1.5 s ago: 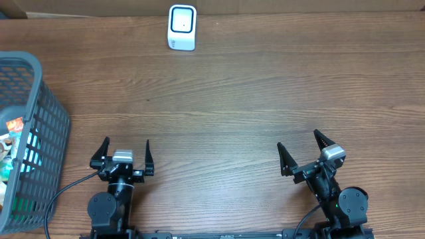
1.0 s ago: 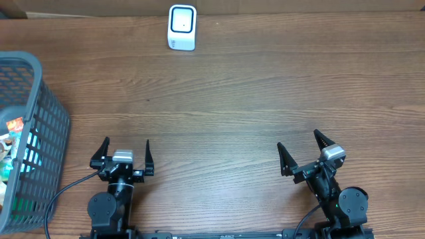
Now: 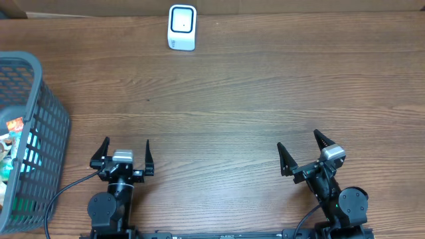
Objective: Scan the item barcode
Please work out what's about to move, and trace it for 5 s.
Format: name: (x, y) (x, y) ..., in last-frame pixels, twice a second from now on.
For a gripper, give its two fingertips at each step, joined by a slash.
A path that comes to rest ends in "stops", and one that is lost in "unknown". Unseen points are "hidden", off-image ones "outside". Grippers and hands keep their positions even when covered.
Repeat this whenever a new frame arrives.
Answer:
robot's left gripper: (109, 138)/(146, 141) (109, 138)/(146, 141) (109, 138)/(146, 141) (109, 138)/(146, 141) (109, 138)/(146, 141) (109, 138)/(146, 141) (109, 138)/(146, 141) (110, 138)/(147, 141) (111, 139)/(147, 141) (111, 137)/(148, 140) (108, 120)/(147, 124)

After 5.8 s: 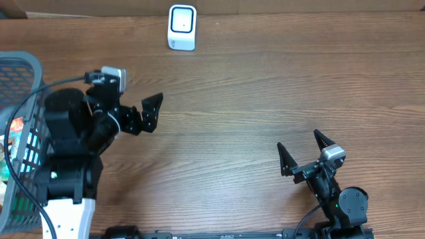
teal wipes packet: (27, 146) (27, 146) (27, 146) hidden hidden (27, 146) (27, 146) (27, 146) (27, 146) (31, 143) (35, 141)
robot's left gripper: (125, 87)/(160, 95) (143, 68)/(173, 80) (157, 78)/(182, 87) (94, 65)/(132, 59) (2, 92)/(35, 61) outside outside outside/(14, 161) outside/(1, 165) outside outside

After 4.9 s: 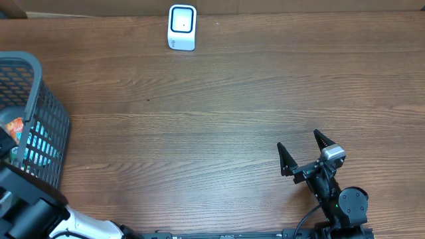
beige and brown snack pouch: (4, 163) (2, 157) (1, 146) (0, 123) (47, 98) (126, 73) (172, 105) (179, 113) (181, 118) stops
robot's left gripper: outside outside outside outside outside (118, 78)/(118, 78) (165, 108)/(166, 108) (170, 107)/(200, 114) (135, 58)/(178, 55) outside/(19, 70) outside

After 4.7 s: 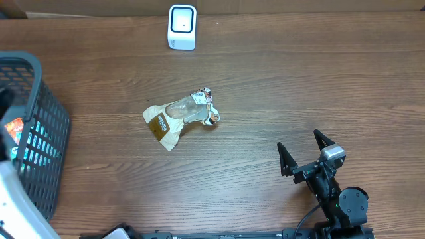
jar with green lid: hidden (20, 206) hidden hidden hidden hidden hidden hidden (79, 20) (188, 76) (227, 105)
robot's left gripper: outside outside (1, 219)/(13, 180) (12, 221)/(24, 183) (17, 222)/(29, 185) (20, 216)/(28, 189) (20, 211)/(26, 192) outside (53, 24)/(65, 12) (190, 68)/(210, 69) (228, 106)/(244, 111)

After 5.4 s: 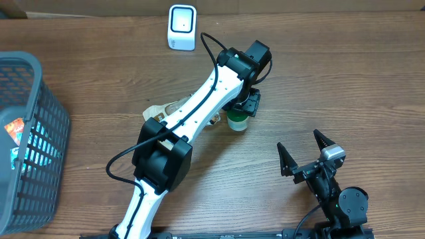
robot's left gripper: (228, 106)/(250, 112) (227, 104)/(251, 110) (114, 32)/(150, 22) outside outside/(12, 131) (28, 162)/(44, 145) (33, 163)/(49, 148) (41, 155)/(41, 154) (35, 152)/(36, 152) outside (12, 153)/(34, 131)

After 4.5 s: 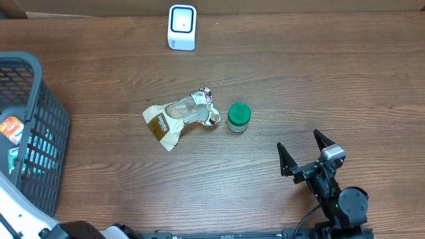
teal wipes packet: (38, 148) (37, 149) (37, 150) (28, 142) (15, 127) (40, 82) (139, 84) (204, 131) (208, 142) stops
robot's left gripper: outside (12, 153)/(34, 131) (31, 160)/(53, 141) (41, 158)/(52, 150) (11, 131)/(21, 121) (0, 66)/(13, 55) (157, 81)/(172, 81) (199, 129)/(212, 133) (198, 130)/(217, 136) (132, 62)/(159, 61) outside

